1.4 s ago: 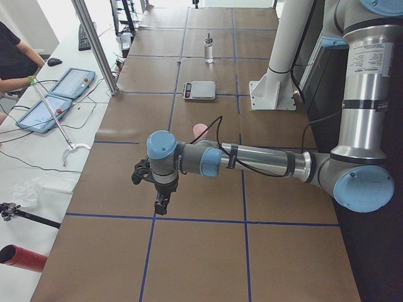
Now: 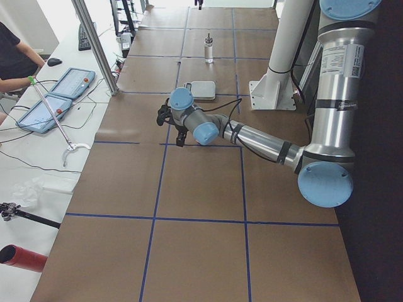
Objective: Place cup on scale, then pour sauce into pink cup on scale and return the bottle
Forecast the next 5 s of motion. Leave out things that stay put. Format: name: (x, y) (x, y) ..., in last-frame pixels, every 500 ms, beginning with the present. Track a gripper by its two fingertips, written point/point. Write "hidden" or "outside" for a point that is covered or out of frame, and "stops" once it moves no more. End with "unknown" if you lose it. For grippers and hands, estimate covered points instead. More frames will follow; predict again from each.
pink cup: hidden hidden hidden (200, 133) (200, 133) (199, 111) (196, 80) (201, 78) (202, 78) (202, 81) (201, 82)
robot's left gripper: (182, 144)/(188, 128) (197, 135)/(201, 121) (200, 140)/(202, 125) (202, 142)/(203, 129) (204, 138)/(204, 134) (198, 114)/(198, 113) (199, 84)/(199, 83) (205, 81)/(205, 80) (205, 82)/(205, 81) (203, 83)/(203, 82) (205, 85)/(204, 84)

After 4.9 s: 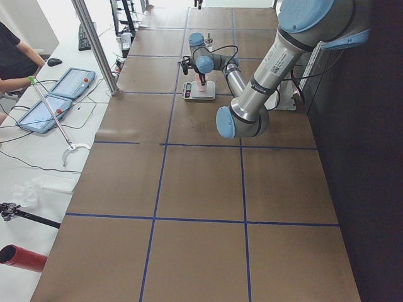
robot's left gripper: (204, 85)/(204, 84) (204, 82)/(203, 75) (191, 78)/(189, 69) (189, 79)/(187, 70) (186, 83)/(185, 74) (185, 85)/(184, 76) (179, 96)/(180, 87) (175, 101)/(177, 92) (171, 108)/(174, 99) stops
robot's right gripper: (201, 10)/(198, 7) (200, 12)/(197, 10) (201, 17)/(199, 16) (211, 17)/(208, 17) (218, 25)/(215, 23) (226, 41)/(224, 37) (226, 47)/(225, 42) (221, 45)/(219, 39) (219, 45)/(218, 39) (218, 48)/(217, 41) (218, 49)/(217, 42)

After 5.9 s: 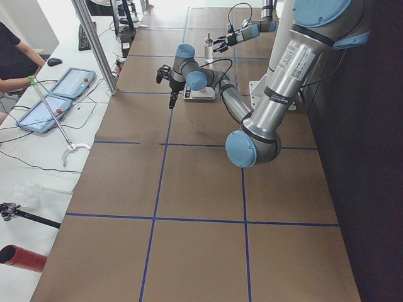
clear glass sauce bottle: (208, 50) (208, 50) (208, 50) (208, 50) (208, 50) (207, 50) (206, 48) (205, 50) (203, 51) (202, 52) (199, 55)
robot's left gripper: (171, 108)/(174, 99) (172, 108)/(174, 98) (172, 108)/(174, 98) (171, 108)/(174, 98) (171, 107)/(174, 97) (171, 106)/(174, 96) (172, 105)/(174, 95) (172, 103)/(175, 92) (171, 100)/(174, 90) (168, 103)/(171, 92) (164, 108)/(168, 98)
robot's right gripper: (215, 51)/(214, 44) (213, 51)/(213, 44) (212, 56)/(211, 48) (210, 55)/(209, 48) (207, 55)/(206, 48) (205, 54)/(204, 49) (203, 53)/(202, 48) (197, 57)/(196, 51) (192, 58)/(192, 51) (192, 62)/(191, 54) (193, 63)/(190, 53)

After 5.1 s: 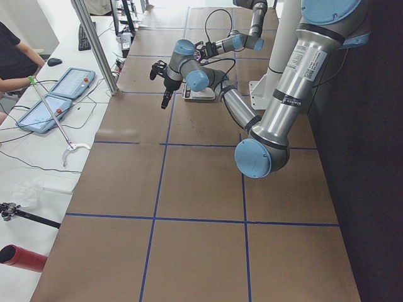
clear glass sauce bottle: (198, 55) (197, 57) (197, 59) (197, 60) (197, 61) (197, 60) (197, 59) (198, 58) (200, 56) (202, 52) (201, 48)
robot's right gripper: (193, 62)/(190, 53) (195, 62)/(191, 53) (196, 63)/(192, 54) (196, 62)/(192, 54) (195, 60)/(192, 52) (194, 57)/(190, 50) (194, 55)/(190, 48) (194, 55)/(191, 47) (198, 60)/(195, 50) (201, 62)/(199, 54) (200, 56)/(201, 50)

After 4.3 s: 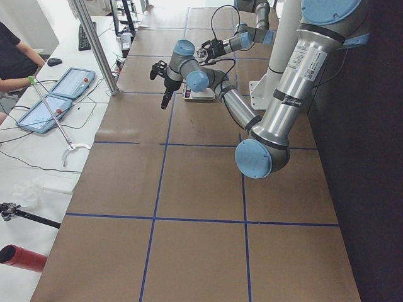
clear glass sauce bottle: (202, 54) (202, 50) (201, 46) (201, 42) (201, 44) (201, 46) (202, 47) stops
robot's right gripper: (200, 62)/(198, 53) (200, 60)/(200, 53) (199, 49)/(201, 45) (197, 47)/(199, 43) (197, 49)/(199, 45) (197, 49)/(199, 45) (198, 50)/(200, 46) (200, 52)/(201, 47) (203, 54)/(204, 47) (208, 54)/(208, 47) (215, 51)/(214, 45)

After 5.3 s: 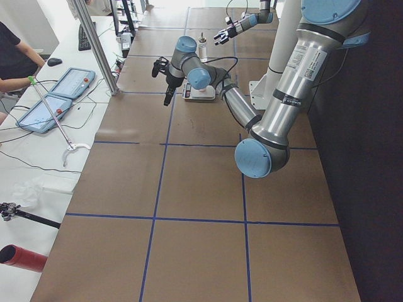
robot's left gripper: (166, 105)/(170, 93) (166, 107)/(171, 95) (153, 124)/(162, 112) (126, 162)/(139, 147) (132, 191)/(143, 172) (153, 202)/(163, 181) (150, 212)/(162, 191) (155, 209)/(163, 188) (156, 208)/(163, 186) (156, 206)/(163, 185) (155, 205)/(162, 184)
robot's right gripper: (217, 44)/(216, 38) (217, 37)/(215, 32) (206, 32)/(205, 27) (191, 15)/(191, 11) (195, 5)/(195, 2) (198, 1)/outside outside (201, 1)/outside stops

